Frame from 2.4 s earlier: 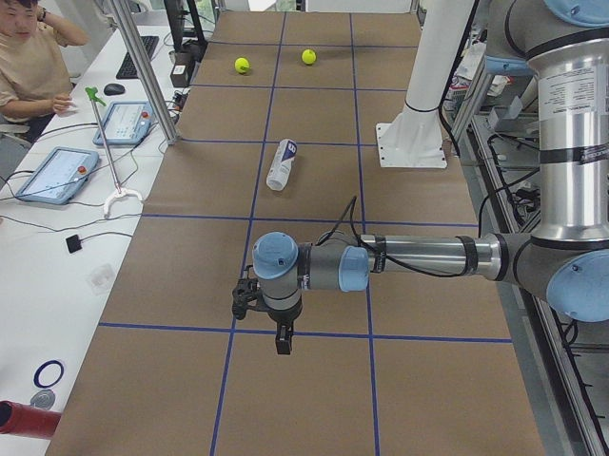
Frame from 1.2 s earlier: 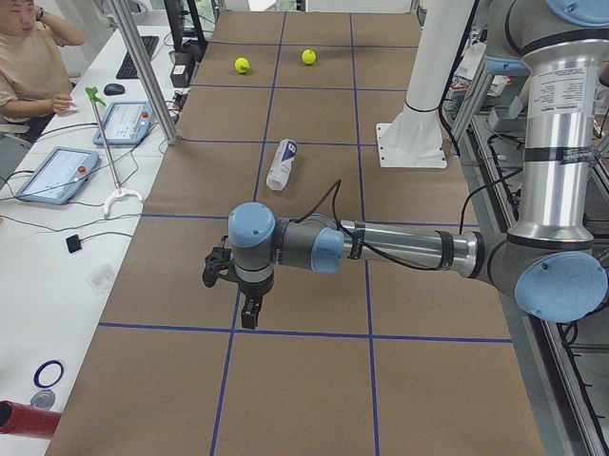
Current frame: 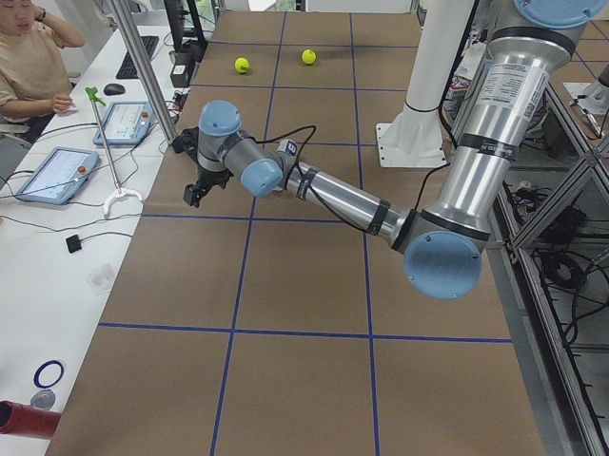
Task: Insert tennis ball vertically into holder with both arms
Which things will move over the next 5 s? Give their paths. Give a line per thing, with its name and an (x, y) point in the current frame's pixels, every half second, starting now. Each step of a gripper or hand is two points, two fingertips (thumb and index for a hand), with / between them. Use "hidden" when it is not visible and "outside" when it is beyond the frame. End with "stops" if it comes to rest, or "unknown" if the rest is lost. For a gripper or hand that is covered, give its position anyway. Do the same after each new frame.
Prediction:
hand on the left: (69, 98)/(72, 105) (69, 98)/(72, 105) (69, 98)/(72, 105) (69, 98)/(72, 105) (69, 98)/(72, 105) (69, 98)/(72, 104) (69, 97)/(72, 104) (66, 92)/(70, 98) (50, 88)/(54, 94) (38, 92)/(41, 98) (46, 102)/(50, 107)
hand on the right: (30, 12)/(26, 7) (29, 11)/(24, 5) (28, 10)/(23, 4) (27, 12)/(22, 6) (26, 14)/(21, 7) (30, 24)/(26, 19) (48, 54)/(44, 58) (57, 71)/(55, 80) (61, 73)/(60, 82) (63, 70)/(63, 79) outside
robot's left gripper: (197, 192)/(222, 177) (211, 139)/(236, 132) (248, 116)/(272, 115) (269, 117)/(292, 121) (281, 127)/(303, 131) (282, 135)/(304, 139) (280, 139)/(301, 143) (279, 144)/(300, 147) (279, 148)/(300, 151) stops

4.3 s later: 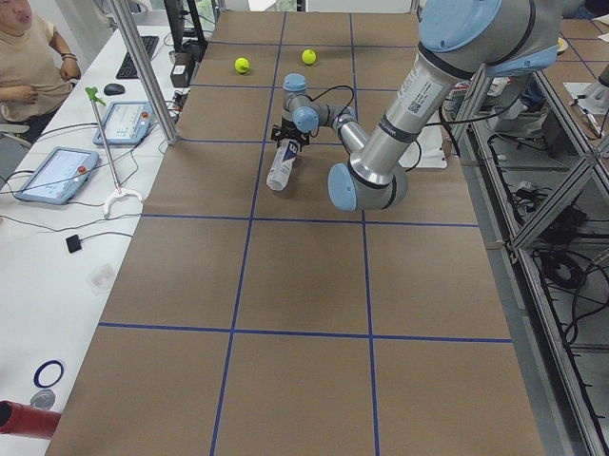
clear tennis ball can: (283, 164) (281, 161) (279, 157) (277, 143) (277, 119) (276, 95) (277, 95) (279, 103) (281, 112) stops
hand on the left: (34, 88)/(38, 94) (43, 98)/(46, 103) (51, 107)/(55, 112) (55, 113)/(59, 118) (54, 115)/(58, 120) (53, 116)/(57, 122) (53, 116)/(57, 121) stops
robot's left gripper: (279, 148)/(300, 152) (279, 148)/(297, 152) (278, 142)/(294, 147) (273, 113)/(291, 118) (273, 76)/(291, 79) (269, 58)/(288, 57) (260, 81)/(278, 79) (262, 94)/(280, 90) (271, 95)/(288, 90) stops
robot's right gripper: (300, 12)/(299, 5) (300, 12)/(299, 5) (300, 12)/(299, 5) (299, 12)/(299, 4) (299, 11)/(298, 4) (298, 11)/(298, 4) (296, 11)/(296, 5) (292, 11)/(292, 5) (287, 22)/(288, 15) (289, 35)/(289, 26) (300, 46)/(300, 37)

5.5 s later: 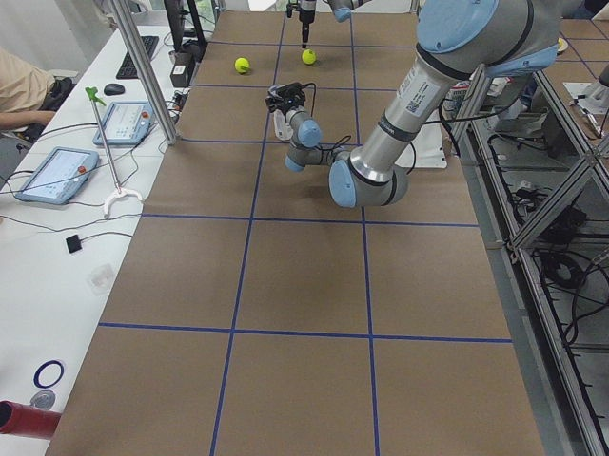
yellow tennis ball: (308, 57) (308, 57) (307, 57) (297, 52) (283, 45) (272, 45) (270, 63) (276, 75) (278, 82) (279, 88) (278, 93)
robot's right gripper: (308, 55)/(308, 46) (310, 60)/(309, 50) (309, 62)/(308, 55) (294, 53)/(294, 48) (280, 38)/(283, 34) (269, 51)/(275, 47) (269, 73)/(276, 66) (276, 82)/(281, 74) (277, 84)/(282, 75) stops

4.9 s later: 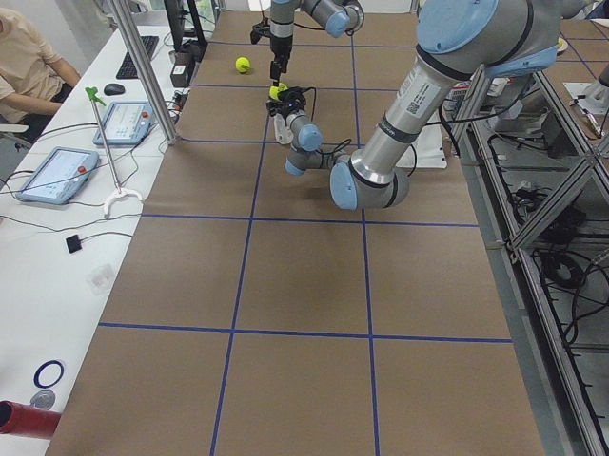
yellow tennis ball: (279, 92) (277, 96) (280, 111) (283, 126) (285, 136) stops
yellow tennis ball: (242, 66) (242, 66) (242, 66) (242, 66) (242, 66) (242, 66) (242, 65) (242, 65) (239, 62) (237, 58) (247, 54)
robot's right gripper: (276, 87)/(283, 74) (276, 87)/(284, 74) (278, 86)/(284, 74) (277, 77)/(281, 64) (267, 57)/(265, 46) (251, 58)/(248, 48) (248, 65)/(243, 52) (246, 71)/(241, 57) (246, 70)/(243, 59) (238, 66)/(237, 58) (241, 60)/(243, 55)

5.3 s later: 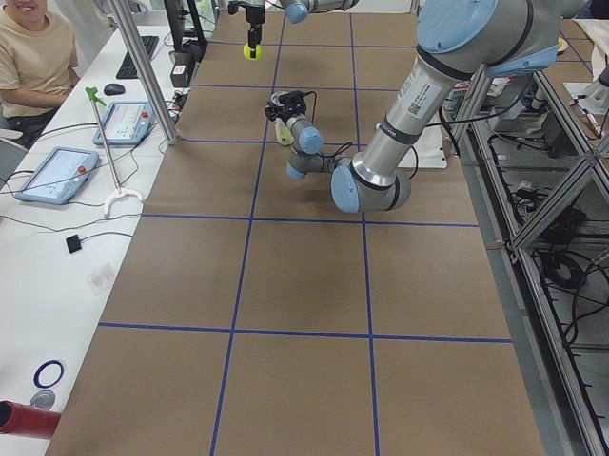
yellow tennis ball: (252, 51) (271, 66) (280, 84) (283, 106) (285, 124) hidden hidden hidden hidden hidden hidden
hand on the left: (69, 97)/(70, 102) (68, 96)/(70, 101) (68, 95)/(70, 100) (69, 93)/(72, 98) (70, 92)/(73, 97) (53, 67)/(54, 68) (33, 37)/(30, 33) (17, 12)/(12, 5) (55, 64)/(57, 68) (74, 93)/(79, 103) (64, 89)/(68, 98)
robot's left gripper: (269, 104)/(290, 98) (269, 103)/(290, 97) (271, 103)/(292, 98) (272, 104)/(292, 98) (272, 103)/(293, 98) (272, 98)/(293, 92) (268, 88)/(289, 82) (249, 106)/(271, 99) (232, 138)/(255, 130) (206, 174)/(232, 165) (210, 251)/(235, 234)
robot's right gripper: (254, 59)/(257, 55) (276, 75)/(280, 70) (283, 87)/(287, 80) (283, 88)/(287, 79) (281, 86)/(286, 76) (266, 61)/(265, 50) (261, 35)/(257, 25) (272, 24)/(268, 16) (289, 15)/(287, 8) (294, 13)/(292, 5) (295, 13)/(294, 6)

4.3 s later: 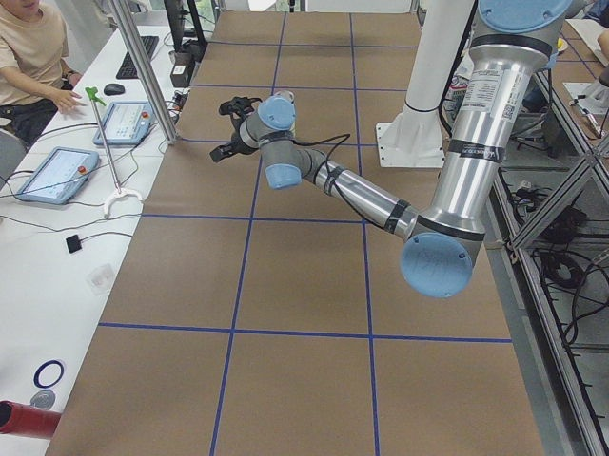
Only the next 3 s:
hand on the left: (78, 95)/(84, 105) (68, 91)/(73, 100) (58, 87)/(62, 95) (48, 83)/(51, 90) (37, 79)/(39, 86) (25, 74)/(28, 82) (19, 72)/(22, 80)
robot's left gripper: (216, 160)/(241, 151) (202, 214)/(229, 203) (226, 290)/(246, 265) (250, 349)/(262, 315) stops

